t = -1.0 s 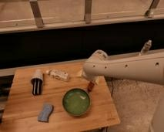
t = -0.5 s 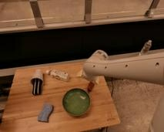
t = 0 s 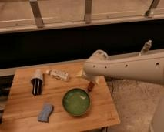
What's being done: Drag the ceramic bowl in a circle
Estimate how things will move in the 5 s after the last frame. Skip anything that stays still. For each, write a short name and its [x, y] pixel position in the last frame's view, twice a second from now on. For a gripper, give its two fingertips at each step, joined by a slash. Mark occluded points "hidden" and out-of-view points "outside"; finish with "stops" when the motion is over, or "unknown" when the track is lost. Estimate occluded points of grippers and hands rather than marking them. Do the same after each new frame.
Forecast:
green ceramic bowl: [77, 102] [77, 102] [77, 102] [77, 102] [77, 102] [77, 102] [77, 102] [77, 102] [77, 102] [72, 99] [74, 95]
robot's right gripper: [78, 77]/[96, 83] [78, 78]/[96, 83] [78, 77]/[96, 83] [78, 78]/[95, 84] [74, 87]/[92, 91] [74, 87]/[92, 91] [78, 89]/[95, 94] [78, 96]/[95, 101] [79, 100]/[90, 104] [83, 101]/[84, 102] [83, 100]/[84, 100]

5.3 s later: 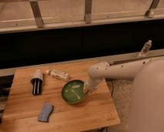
green ceramic bowl: [74, 92] [69, 93] [64, 95] [72, 96] [75, 92] [68, 92] [65, 97] stops
robot's right gripper: [86, 94]/[87, 94] [81, 85]/[82, 85] [76, 92]/[77, 92] [84, 98]/[85, 99] [90, 93]/[91, 93] [79, 90]/[80, 90] [74, 95]/[76, 95] [77, 97]/[85, 98] [69, 92]/[83, 95] [70, 92]/[84, 95] [81, 88]/[95, 93]

